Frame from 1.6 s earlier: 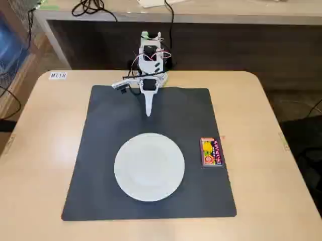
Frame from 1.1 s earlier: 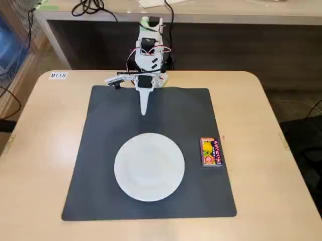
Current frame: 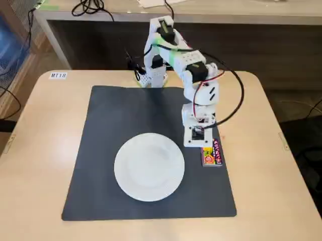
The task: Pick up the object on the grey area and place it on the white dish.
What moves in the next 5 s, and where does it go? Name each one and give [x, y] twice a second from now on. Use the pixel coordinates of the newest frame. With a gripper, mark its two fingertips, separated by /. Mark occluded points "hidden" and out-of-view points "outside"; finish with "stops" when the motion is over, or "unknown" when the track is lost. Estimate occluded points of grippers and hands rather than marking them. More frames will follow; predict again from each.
colorful candy box: [211, 152] [211, 152] [211, 152] [211, 152] [211, 152] [211, 152] [211, 152] [211, 153] [208, 152] [192, 151] [171, 155]
gripper: [199, 142]/[199, 142] [208, 143]/[210, 142] [205, 143]/[224, 141] [204, 145]/[227, 143] [202, 148]/[222, 147] [204, 154]/[218, 153] [203, 153]/[224, 152] [201, 153]/[216, 153] [201, 154]/[215, 154] [185, 161]/[199, 163] [149, 161]/[160, 168]

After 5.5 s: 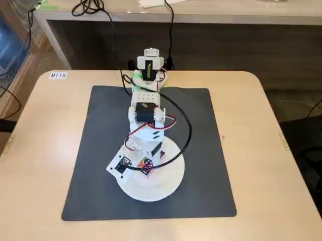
gripper: [145, 156]/[154, 163] [145, 150]/[166, 169] [141, 130]/[143, 132] [143, 25]/[143, 25] [144, 4]/[144, 4] [145, 105]/[145, 105] [145, 112]/[145, 112] [148, 116]/[148, 116] [150, 116]/[150, 116] [153, 116]/[153, 116] [160, 116]/[160, 116]

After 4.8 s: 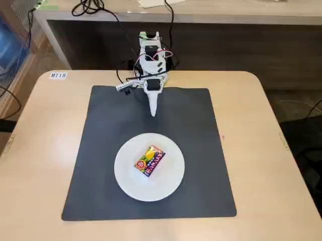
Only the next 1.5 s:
gripper: [153, 116]/[153, 116] [161, 117]/[161, 117] [154, 116]/[154, 116] [154, 116]/[154, 116]

